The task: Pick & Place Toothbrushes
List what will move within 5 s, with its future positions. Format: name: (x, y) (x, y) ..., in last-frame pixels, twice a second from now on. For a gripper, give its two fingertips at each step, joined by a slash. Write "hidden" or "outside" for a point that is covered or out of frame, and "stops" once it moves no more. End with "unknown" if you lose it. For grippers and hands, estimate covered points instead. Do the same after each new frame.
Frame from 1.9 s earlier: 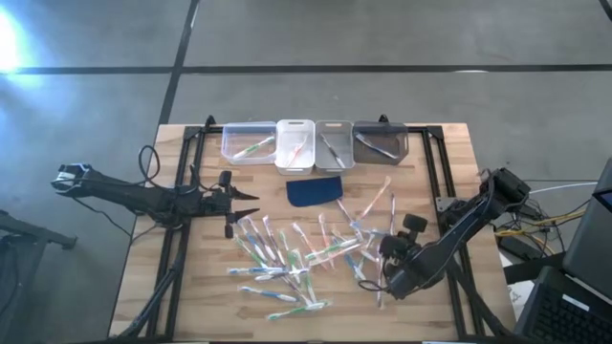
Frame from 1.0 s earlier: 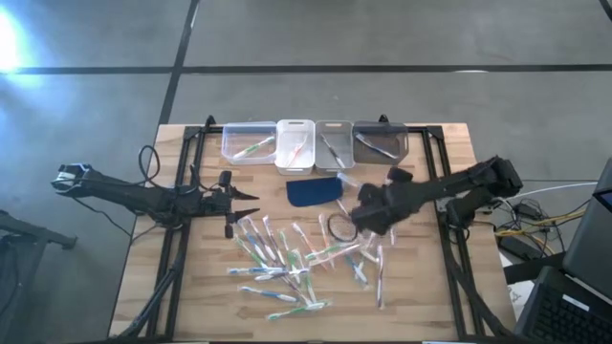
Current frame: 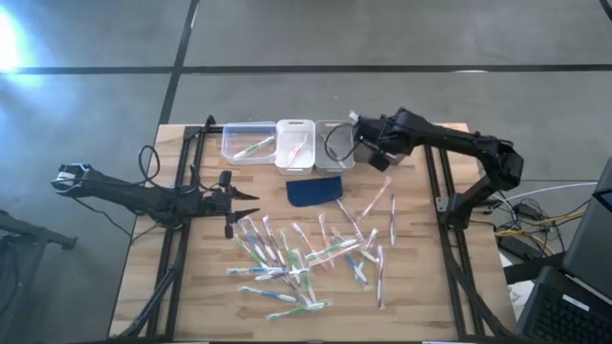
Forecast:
blue wrapped toothbrush: (374, 129) (375, 133) (376, 136) (376, 136) (376, 140) (377, 143) stops
robot's right gripper: (390, 139)/(391, 138) (395, 142)/(395, 142) (394, 144)/(394, 143) (391, 144)/(391, 144) (389, 150)/(390, 149) (390, 153)/(390, 152) (390, 155)/(391, 153) (388, 154)/(392, 147) (386, 144)/(391, 136) (384, 130)/(386, 124) (393, 130)/(394, 129)

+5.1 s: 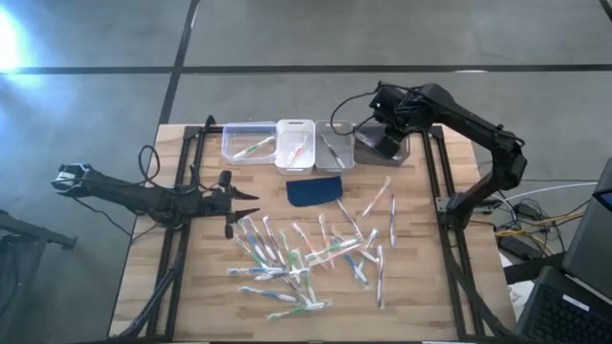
robot's right gripper: (393, 133)/(394, 132) (386, 156)/(386, 156) (381, 179)/(381, 179) (389, 212)/(389, 211) (399, 249)/(399, 249) (395, 268)/(396, 267) (383, 283)/(390, 280) (379, 293)/(391, 287) (376, 296)/(391, 289) (376, 296)/(391, 289) (380, 293)/(388, 289)

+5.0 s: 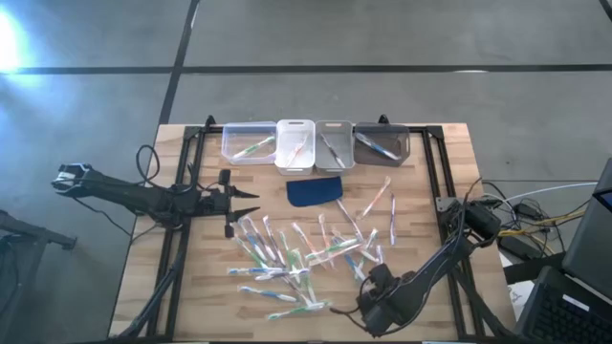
gray wrapped toothbrush: (382, 276) (380, 274) (381, 272) (381, 250) (369, 219) (364, 179) (351, 138) (338, 134) (333, 145) stops
robot's right gripper: (380, 293)/(388, 289) (384, 291)/(385, 291) (387, 289)/(388, 289) (388, 266)/(389, 265) (378, 234)/(379, 233) (374, 192)/(375, 191) (357, 157)/(358, 157) (347, 152)/(348, 151) (344, 154)/(345, 153) stops

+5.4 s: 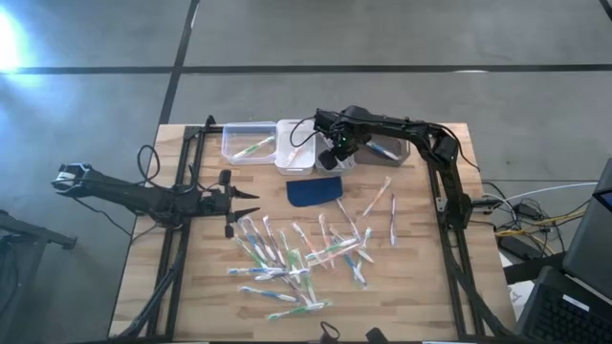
robot's right gripper: (342, 158)/(343, 158) (340, 159)/(341, 159) (340, 161)/(340, 160) (340, 160)/(341, 160) (338, 161)/(344, 157) (337, 154)/(345, 148) (341, 146)/(346, 142) (351, 154)/(352, 152) (366, 166)/(366, 165) (386, 173)/(389, 172) (387, 176)/(397, 174)

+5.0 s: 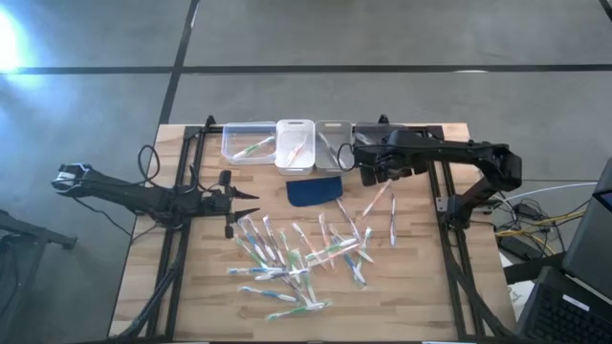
robot's right gripper: (387, 176)/(397, 174) (379, 173)/(390, 173) (384, 180)/(395, 181) (378, 182)/(392, 184) (381, 183)/(392, 185) (384, 184)/(388, 184) (385, 184)/(387, 184) (383, 186)/(384, 186) (376, 186)/(376, 186) (370, 181)/(371, 181) (353, 179)/(353, 179)

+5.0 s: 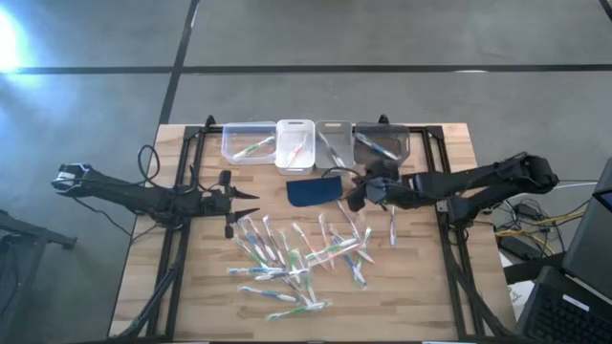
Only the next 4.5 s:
orange wrapped toothbrush: (374, 197) (347, 200) (330, 212) (323, 226) (322, 226) (321, 226) (320, 226) (319, 226) (318, 222) (318, 219)
robot's left gripper: (259, 198)/(260, 208) (259, 198)/(260, 208) (259, 197)/(260, 207) (263, 201)/(263, 212) (281, 210)/(281, 220) (308, 216)/(308, 227) (318, 218)/(317, 229) (317, 222)/(317, 225) (317, 223)/(317, 225) (311, 205)/(311, 208)
robot's right gripper: (353, 179)/(353, 179) (333, 190)/(333, 189) (319, 209)/(320, 208) (315, 214)/(315, 213) (315, 212)/(316, 211) (313, 212)/(313, 211) (312, 212)/(313, 211) (312, 213)/(312, 212) (313, 209)/(314, 205) (327, 208)/(331, 191)

